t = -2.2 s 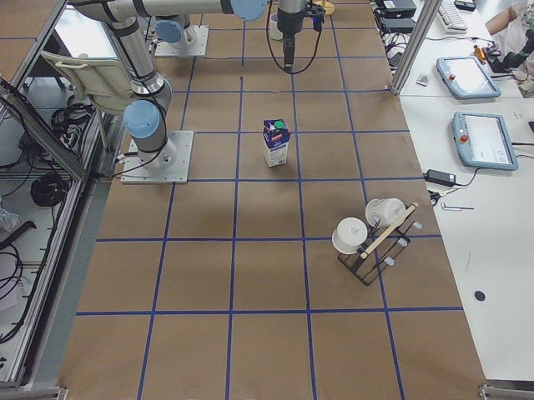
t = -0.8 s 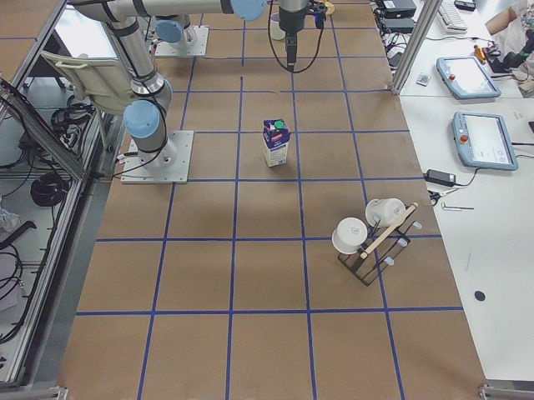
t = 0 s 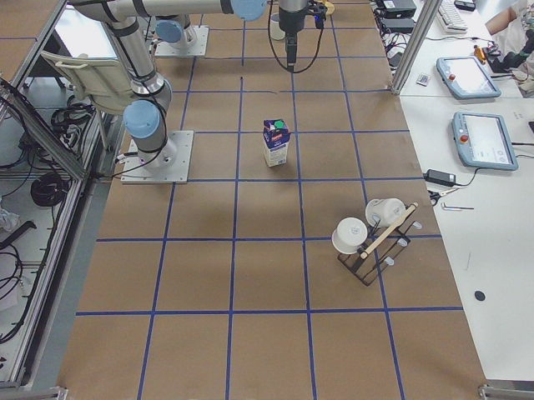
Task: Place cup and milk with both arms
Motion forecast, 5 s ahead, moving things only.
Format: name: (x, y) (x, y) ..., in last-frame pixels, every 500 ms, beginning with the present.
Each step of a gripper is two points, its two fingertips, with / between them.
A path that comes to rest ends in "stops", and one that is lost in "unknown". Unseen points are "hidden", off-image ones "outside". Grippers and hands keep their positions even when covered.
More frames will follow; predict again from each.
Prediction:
white cup: (278, 27) (278, 27) (278, 27) (278, 27) hidden hidden hidden hidden hidden (288, 33) (296, 46)
robot's left gripper: outside outside outside (275, 4)/(277, 15) (276, 18)/(277, 28) (276, 21)/(277, 30) (277, 25)/(277, 28) (279, 24)/(279, 25) (284, 24)/(284, 24) (290, 36)/(290, 36) (301, 53)/(301, 54)
robot's right gripper: (290, 55)/(290, 71) (290, 56)/(290, 72) (288, 66)/(289, 83) (286, 88)/(288, 106) (287, 102)/(289, 120) (288, 105)/(290, 123) (285, 109)/(287, 127) (276, 114)/(279, 133) (269, 120)/(272, 138) (273, 122)/(276, 138) (277, 122)/(279, 135)

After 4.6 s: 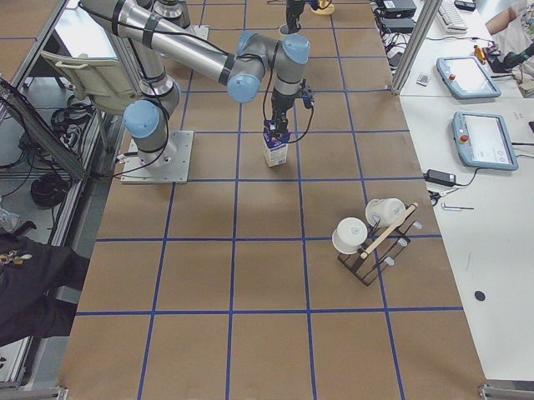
blue and white milk carton: (276, 143) (280, 140) (284, 138) (290, 134) (302, 125) (314, 115) (322, 106) (326, 98) (324, 93) (322, 88) (322, 88)
white cup: (288, 33) (298, 50) (309, 68) (317, 82) stops
robot's left gripper: (292, 40)/(292, 40) (305, 56)/(305, 57) (321, 70)/(322, 71) (318, 80)/(319, 80) (315, 77)/(319, 81) (314, 42)/(323, 53) (305, 8)/(310, 17) outside/(293, 1) outside stops
robot's right gripper: (275, 122)/(277, 137) (277, 124)/(279, 134) (281, 122)/(282, 129) (291, 116)/(292, 124) (301, 111)/(302, 119) (313, 99)/(315, 106) (327, 85)/(327, 91) (328, 79)/(327, 85) (327, 75)/(326, 82) (325, 72)/(324, 79) (325, 70)/(323, 80)

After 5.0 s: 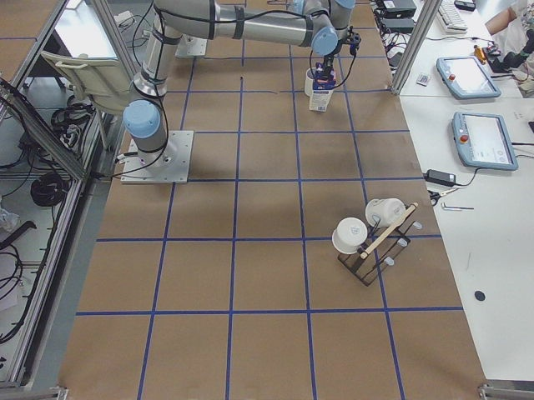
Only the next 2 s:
robot's right gripper: (325, 70)/(324, 80) (328, 63)/(326, 79) (320, 58)/(318, 75) (301, 59)/(299, 75) (298, 58)/(296, 75)

